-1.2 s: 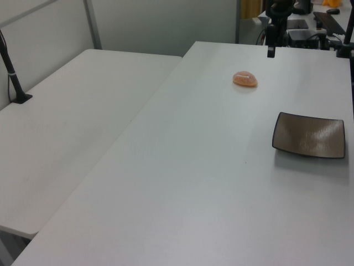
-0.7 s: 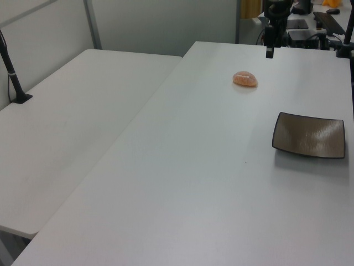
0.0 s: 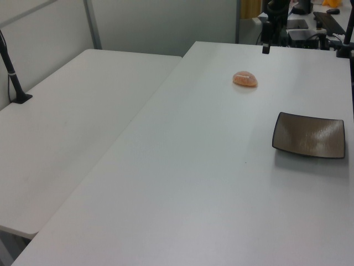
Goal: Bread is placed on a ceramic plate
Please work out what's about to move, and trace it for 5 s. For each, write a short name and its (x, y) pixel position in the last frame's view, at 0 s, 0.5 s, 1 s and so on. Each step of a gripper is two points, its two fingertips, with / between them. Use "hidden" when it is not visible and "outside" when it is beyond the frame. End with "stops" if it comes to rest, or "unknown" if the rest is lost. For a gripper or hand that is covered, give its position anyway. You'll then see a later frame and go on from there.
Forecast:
small oval bread roll: (245, 79) (245, 79) (245, 79) (245, 79) (246, 79) (243, 71) (248, 62) (267, 63) (287, 78) (302, 98) (311, 123)
gripper: (274, 44)/(266, 54) (264, 44)/(253, 53) (257, 53)/(246, 63) (252, 66)/(240, 76) (248, 75)/(239, 84) (243, 71)/(238, 76) (245, 61)/(240, 67) (262, 62)/(259, 69) (283, 78)/(282, 86) (299, 103)/(301, 112) (301, 107)/(304, 120)

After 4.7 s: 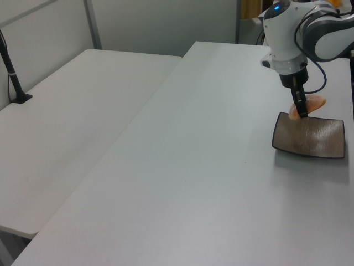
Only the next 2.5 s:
small oval bread roll: (307, 106) (314, 138) stops
gripper: (301, 107)/(303, 117) (300, 104)/(304, 122) (292, 94)/(294, 111) (276, 54)/(271, 66) (267, 44)/(256, 54) (268, 45)/(257, 55)

